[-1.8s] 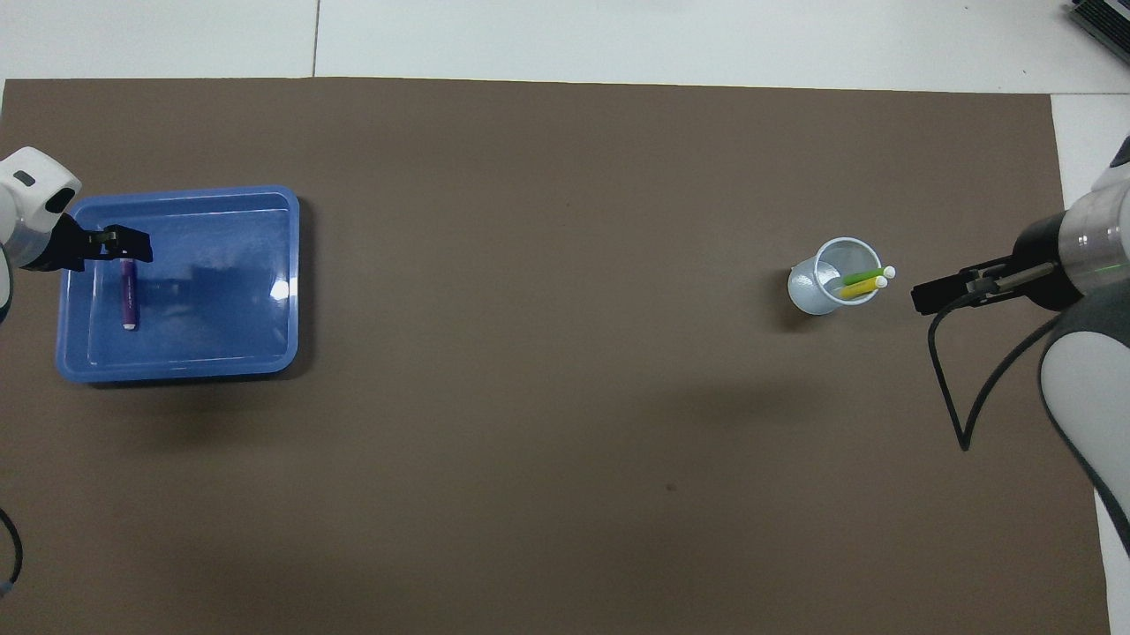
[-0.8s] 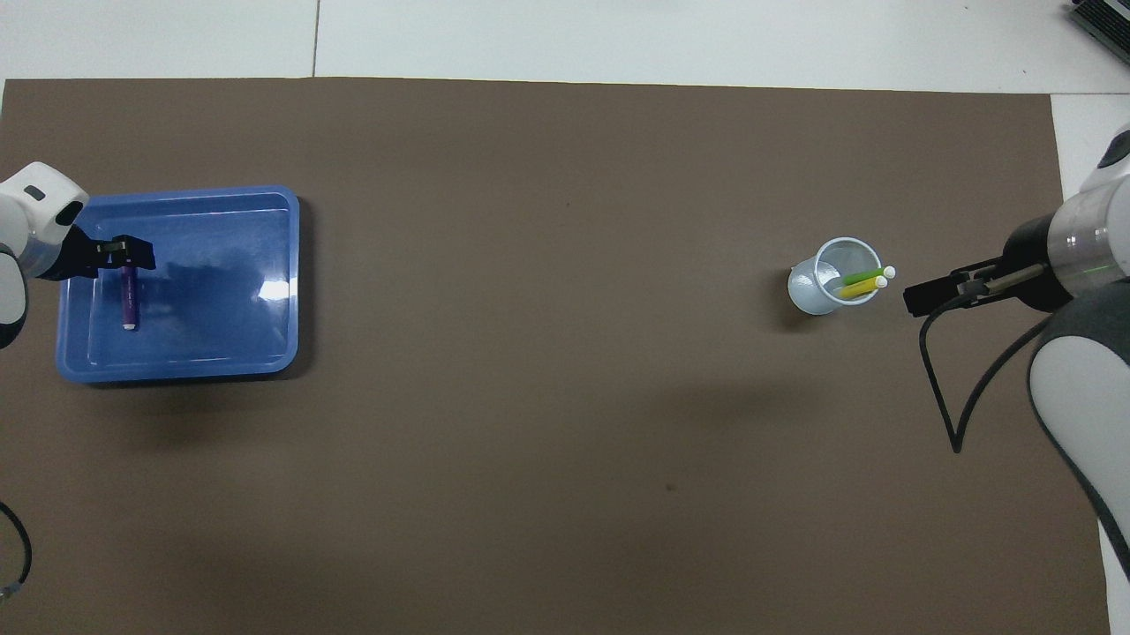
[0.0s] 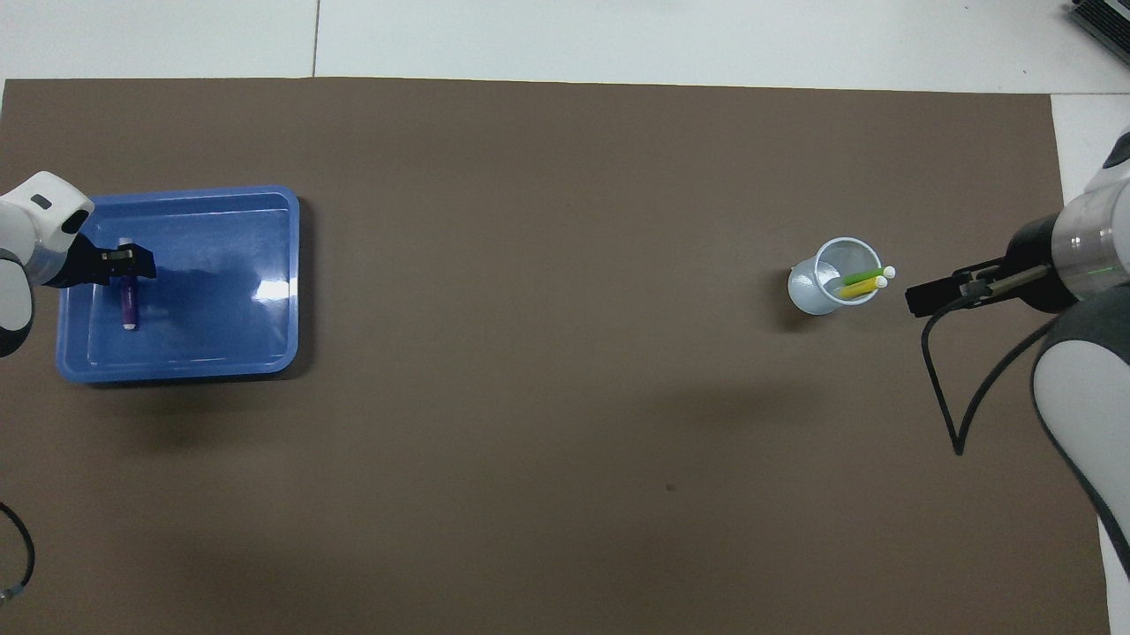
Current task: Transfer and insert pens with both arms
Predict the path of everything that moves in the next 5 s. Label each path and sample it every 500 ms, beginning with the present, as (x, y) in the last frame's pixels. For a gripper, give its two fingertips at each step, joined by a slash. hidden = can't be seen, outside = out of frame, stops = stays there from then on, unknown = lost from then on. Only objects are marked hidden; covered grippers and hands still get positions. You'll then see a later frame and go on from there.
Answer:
purple pen: (129, 286) (129, 289) (129, 290) (140, 284) (170, 276) (226, 269) (297, 260) (373, 242) (452, 227) (523, 221) (571, 229)
robot's left gripper: (148, 270)/(103, 277) (134, 274)/(123, 275) (126, 282)/(115, 285) (134, 273)/(124, 276) (177, 261)/(168, 265) (228, 258)/(220, 265) (306, 248)/(299, 257) (372, 232)/(366, 243) (433, 212)/(430, 225) (510, 217)/(510, 230) (559, 225)/(560, 238)
robot's right gripper: (999, 278)/(915, 301) (996, 278)/(912, 301) (996, 278)/(912, 301) (996, 278)/(912, 301) (993, 279)/(909, 301) (991, 279)/(908, 301) (986, 279)/(903, 302) (957, 284)/(879, 300) (846, 294)/(778, 284) (718, 286)/(649, 270) (668, 269)/(602, 259)

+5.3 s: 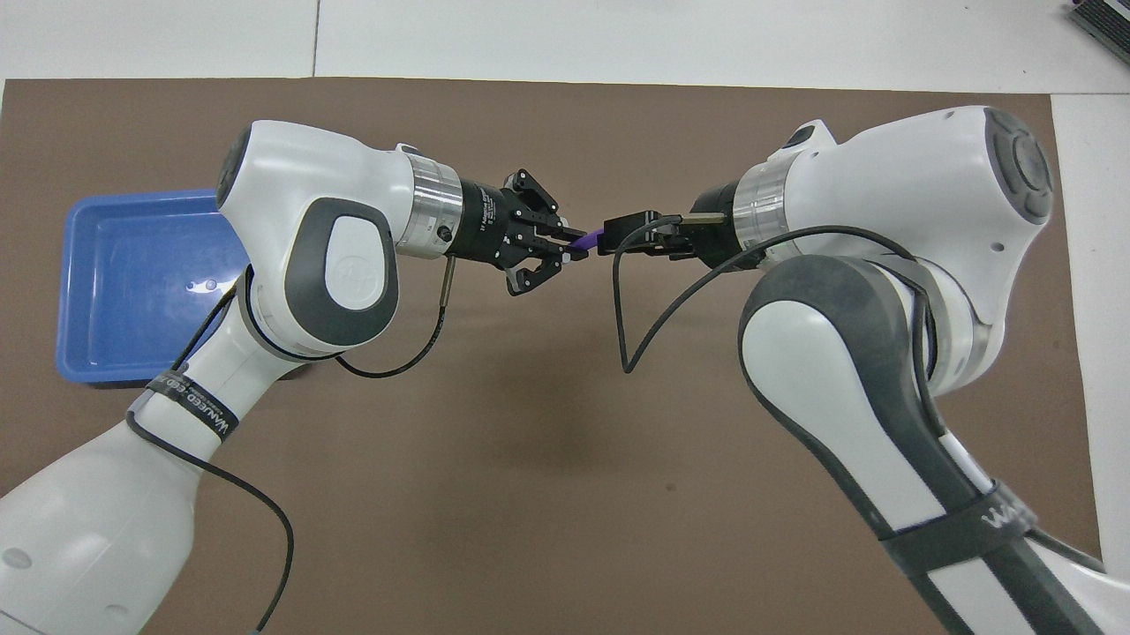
purple pen: (590, 242) (613, 251) (616, 251) (616, 250) (622, 248) (680, 244) (837, 239) (870, 255) (853, 271) (842, 270) (841, 260)
robot's left gripper: (580, 237)/(581, 250) (603, 248)/(604, 261) (602, 246)/(603, 259) (601, 245)/(602, 258) (598, 236)/(599, 258) (577, 188)/(583, 265) (528, 179)/(521, 257) (427, 197)/(392, 260) (383, 208)/(324, 244) (312, 208)/(240, 214) (245, 222)/(158, 222)
robot's right gripper: (669, 250)/(603, 245) (655, 239)/(611, 236) (646, 239)/(616, 237) (635, 238)/(621, 237) (638, 235)/(624, 235) (695, 228)/(680, 229) (872, 220)/(859, 225) (904, 232)/(891, 237) (882, 258)/(868, 263) (916, 251)/(854, 269) (968, 275)/(895, 294)

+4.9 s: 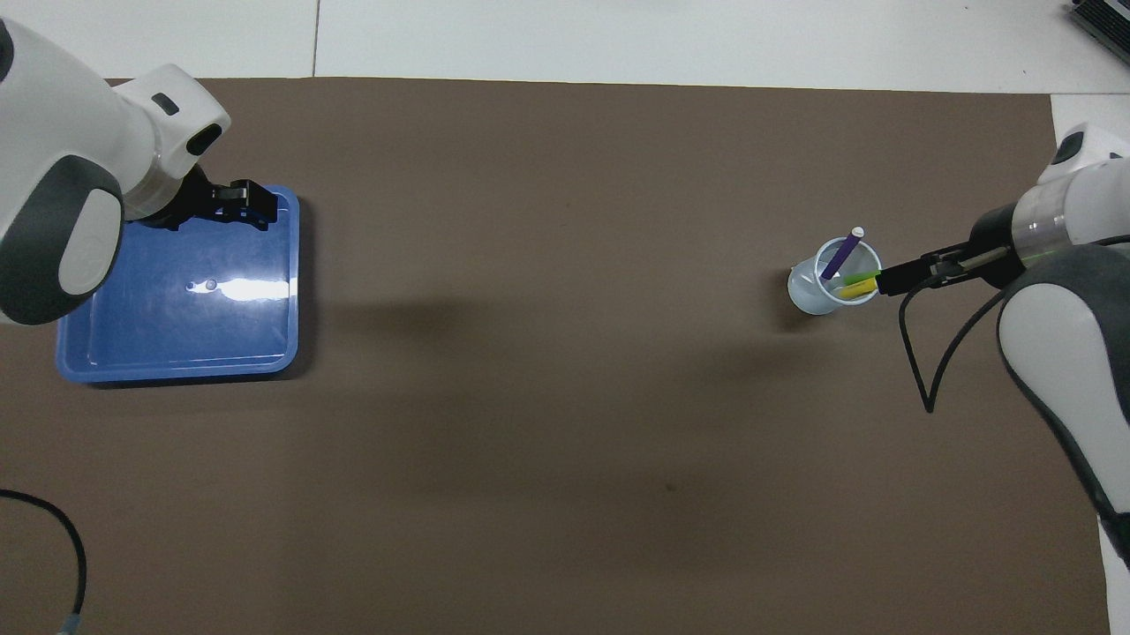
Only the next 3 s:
robot's left gripper: (263, 220)/(180, 220) (226, 238)/(133, 238) (173, 253)/(80, 264) stops
robot's right gripper: (952, 264)/(882, 283) (1015, 310)/(932, 331) (1040, 329)/(953, 351) (1040, 330)/(954, 352) (1043, 331)/(956, 353) (1037, 332)/(951, 354) (1014, 339)/(931, 364)

